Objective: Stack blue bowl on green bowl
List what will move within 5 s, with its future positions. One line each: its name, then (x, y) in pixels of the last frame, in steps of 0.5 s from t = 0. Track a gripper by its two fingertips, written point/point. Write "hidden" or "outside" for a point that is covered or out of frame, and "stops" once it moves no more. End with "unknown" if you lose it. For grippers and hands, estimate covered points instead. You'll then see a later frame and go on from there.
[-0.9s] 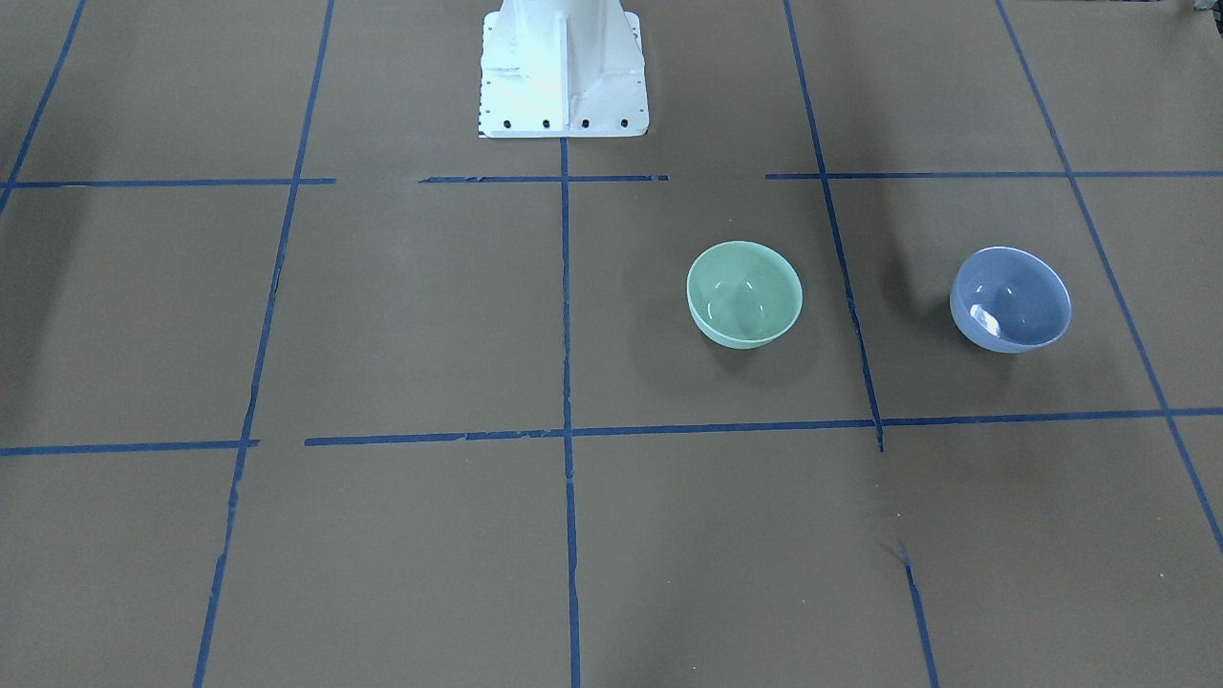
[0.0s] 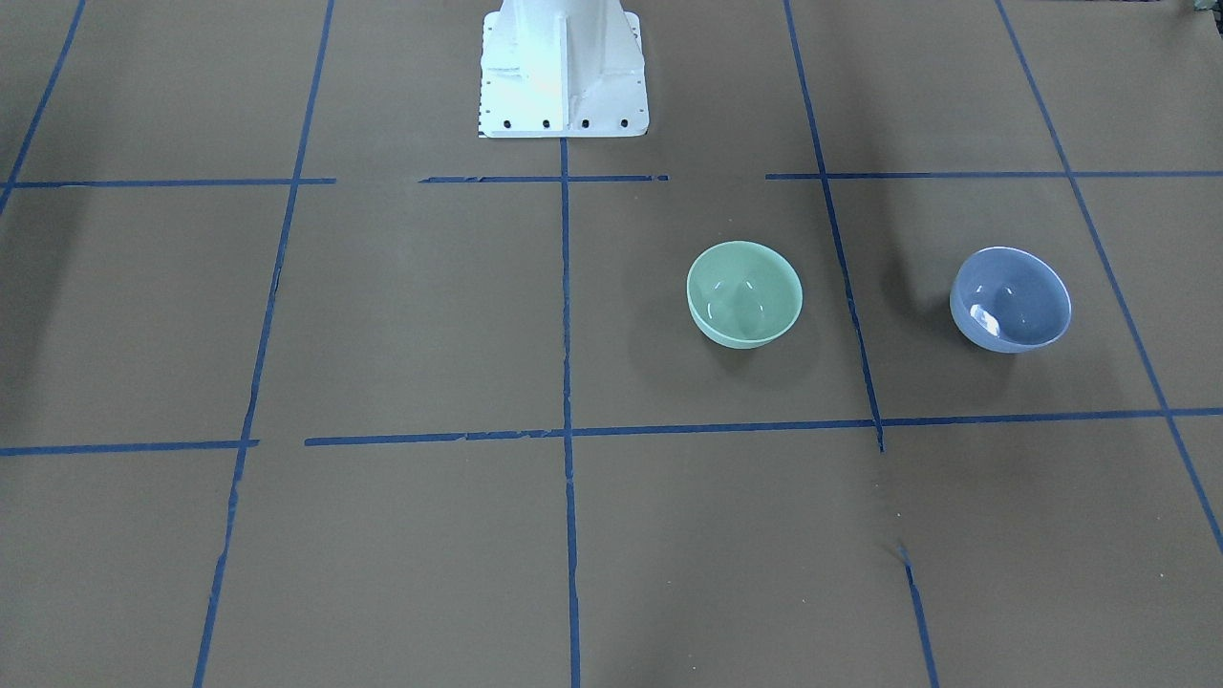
blue bowl: (1011, 300) (1011, 300) (1011, 300) (1011, 300) (1011, 300) (985, 284) (949, 262) (881, 264) (807, 272) (743, 279) (743, 281)
robot's left gripper: outside outside/(1159, 231) (1128, 267)/(1068, 268) (1097, 293)/(1042, 296) (1065, 297)/(1041, 299) (1040, 285)/(1037, 285) (1005, 254)/(1002, 255) (881, 238)/(878, 239) (802, 256)/(800, 257) (787, 263)/(785, 264) (787, 266)/(784, 268)

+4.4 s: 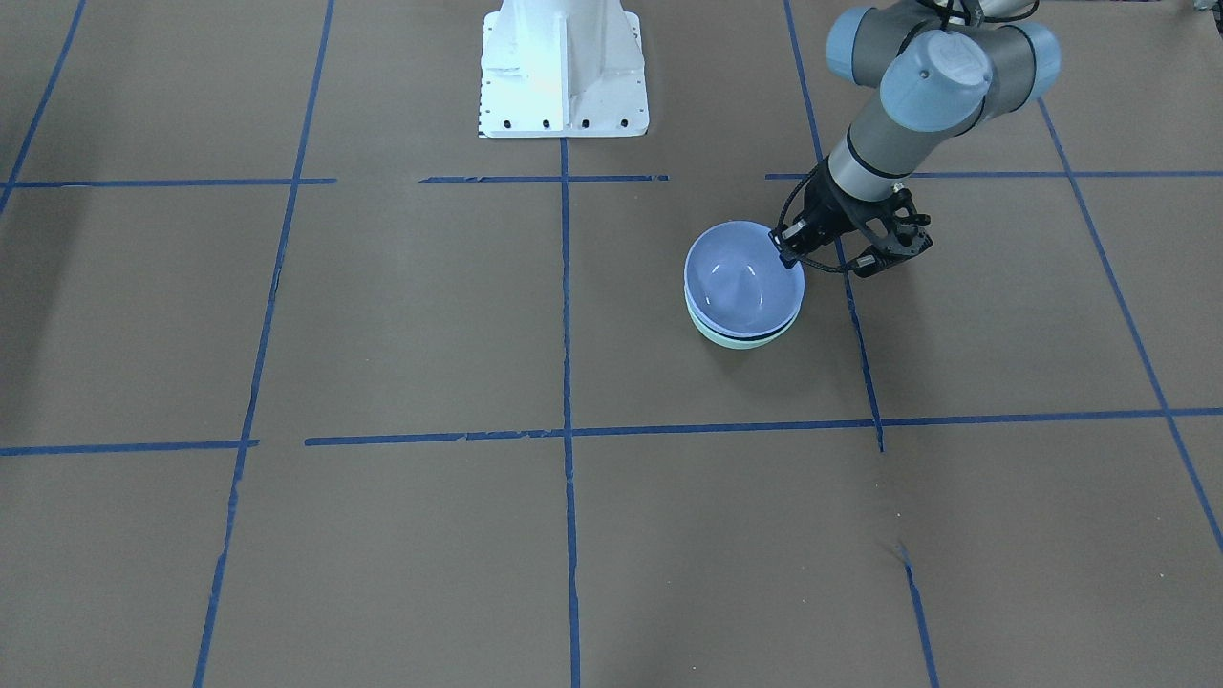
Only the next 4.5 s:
robot's left gripper: (789, 263)/(786, 264) (786, 266)/(784, 267) (807, 256)/(770, 270) (943, 270)/(880, 280) (1221, 254)/(1142, 250) outside outside outside outside outside

